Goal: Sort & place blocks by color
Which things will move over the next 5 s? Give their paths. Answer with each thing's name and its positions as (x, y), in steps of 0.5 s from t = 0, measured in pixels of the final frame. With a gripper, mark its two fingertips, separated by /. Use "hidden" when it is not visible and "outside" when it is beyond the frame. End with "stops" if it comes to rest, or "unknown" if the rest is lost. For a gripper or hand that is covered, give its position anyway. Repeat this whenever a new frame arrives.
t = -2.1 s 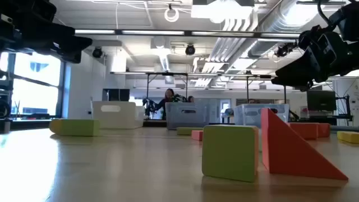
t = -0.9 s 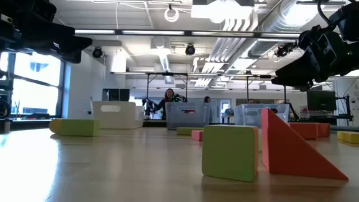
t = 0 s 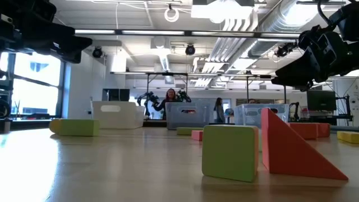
robot's left gripper: (93, 42)/(78, 34) (93, 42)/(78, 34) (93, 42)/(78, 34) (93, 42)/(78, 34) (93, 21)/(78, 6) (98, 38)/(89, 26) (96, 73)/(88, 64) (89, 94)/(80, 90) (87, 107)/(77, 106) (89, 121)/(81, 123) (89, 130)/(84, 134)

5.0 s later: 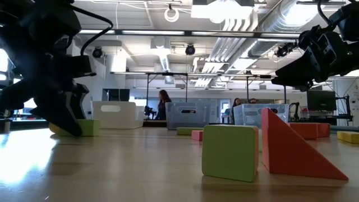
green rectangular block: (79, 127) (81, 127) (107, 106) (119, 93) (119, 88) (119, 87) (116, 94) (112, 103) (112, 108) (111, 112) (111, 114)
robot's left gripper: (89, 130)/(84, 134) (93, 130)/(90, 131) (117, 112)/(117, 111) (133, 84)/(135, 84) (124, 85)/(127, 85) (120, 87)/(124, 87) (123, 99)/(126, 99) (120, 110)/(124, 110) (121, 111)/(126, 111) (129, 97)/(135, 96) (133, 78)/(139, 75)
robot's right gripper: (275, 75)/(271, 82) (275, 75)/(271, 82) (275, 75)/(271, 82) (275, 75)/(271, 82) (275, 75)/(271, 82) (275, 75)/(271, 82) (275, 75)/(272, 82) (275, 73)/(272, 83) (275, 73)/(272, 83) (274, 70)/(272, 80) (274, 54)/(270, 63)

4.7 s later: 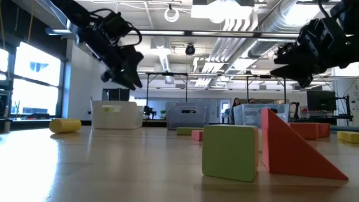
red rectangular block: (301, 131) (301, 131) (301, 131) (301, 131) (301, 131) (301, 131) (293, 125) (273, 106) (257, 83) (257, 85) (258, 97)
robot's left gripper: (135, 87)/(141, 85) (131, 75)/(135, 71) (132, 68)/(135, 62) (130, 65)/(133, 58) (131, 65)/(134, 59) (131, 65)/(134, 59) (131, 65)/(134, 59) (131, 65)/(134, 59) (131, 65)/(134, 59) (130, 66)/(134, 59) (123, 72)/(128, 67)
robot's right gripper: (273, 62)/(270, 71) (276, 58)/(272, 66) (280, 67)/(275, 76) (293, 98)/(285, 105) (304, 122)/(292, 123) (306, 138)/(294, 135) (301, 137)/(298, 137) (273, 110)/(271, 110) (257, 83)/(258, 81) (262, 90)/(265, 88) (260, 103)/(263, 103)

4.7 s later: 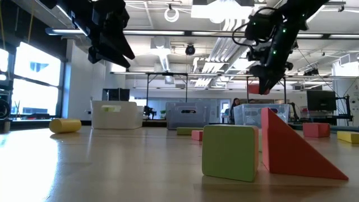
yellow cylinder block: (65, 126) (65, 126) (65, 126) (65, 126) (65, 126) (64, 126) (66, 126) (75, 122) (115, 102) (162, 79) (165, 82)
red rectangular block: (259, 89) (258, 101) (257, 114) (257, 123) stops
robot's left gripper: (130, 66)/(134, 60) (113, 78)/(120, 73) (93, 84)/(101, 80) (75, 97)/(85, 96) (65, 106)/(77, 107) (62, 118)/(74, 122) (64, 127)/(70, 130) (71, 125)/(76, 127) (119, 109)/(124, 108) (163, 84)/(166, 81) (173, 68)/(175, 65)
robot's right gripper: (261, 94)/(264, 93) (260, 111)/(263, 110) (261, 120)/(264, 119) (260, 120)/(265, 118) (256, 107)/(260, 106) (250, 99)/(254, 99) (253, 99)/(256, 97) (253, 98)/(256, 96) (253, 96)/(255, 94) (254, 94)/(257, 93) (247, 90)/(252, 90)

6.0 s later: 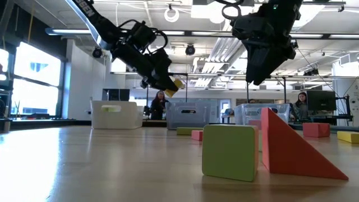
yellow cylinder block: (173, 88) (181, 99) (182, 112) (187, 123) (192, 123) stops
robot's left gripper: (173, 90)/(176, 89) (180, 100)/(183, 99) (177, 103)/(182, 101) (173, 86)/(177, 84) (161, 81)/(162, 78) (161, 80)/(161, 77) (156, 84)/(156, 82) stops
robot's right gripper: (248, 83)/(254, 85) (246, 83)/(252, 84) (249, 83)/(256, 85) (278, 83)/(283, 86) (320, 88)/(319, 87) (329, 87)/(312, 85) (324, 108)/(304, 104) (322, 125)/(303, 120) (318, 132)/(301, 127) (321, 136)/(303, 132) (322, 140)/(313, 138)

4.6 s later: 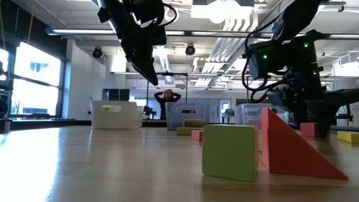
red arch block: (315, 130) (319, 130) (304, 122) (286, 107) (269, 92) (258, 89) (259, 101) (260, 114) (260, 119) (260, 123) (260, 124)
robot's left gripper: (156, 84)/(156, 82) (156, 84)/(156, 82) (153, 85)/(152, 84) (147, 88)/(145, 86) (141, 92)/(138, 91) (127, 95)/(122, 94) (107, 94)/(96, 92) (67, 89)/(48, 87) (20, 83)/outside outside outside
robot's right gripper: (322, 138)/(305, 134) (320, 138)/(311, 136) (299, 127)/(294, 124) (268, 96)/(267, 94) (246, 79)/(250, 78) (251, 90)/(256, 90) (253, 109)/(256, 108) (252, 112)/(259, 110) (248, 98)/(254, 97) (240, 90)/(245, 89) (238, 89)/(243, 88)

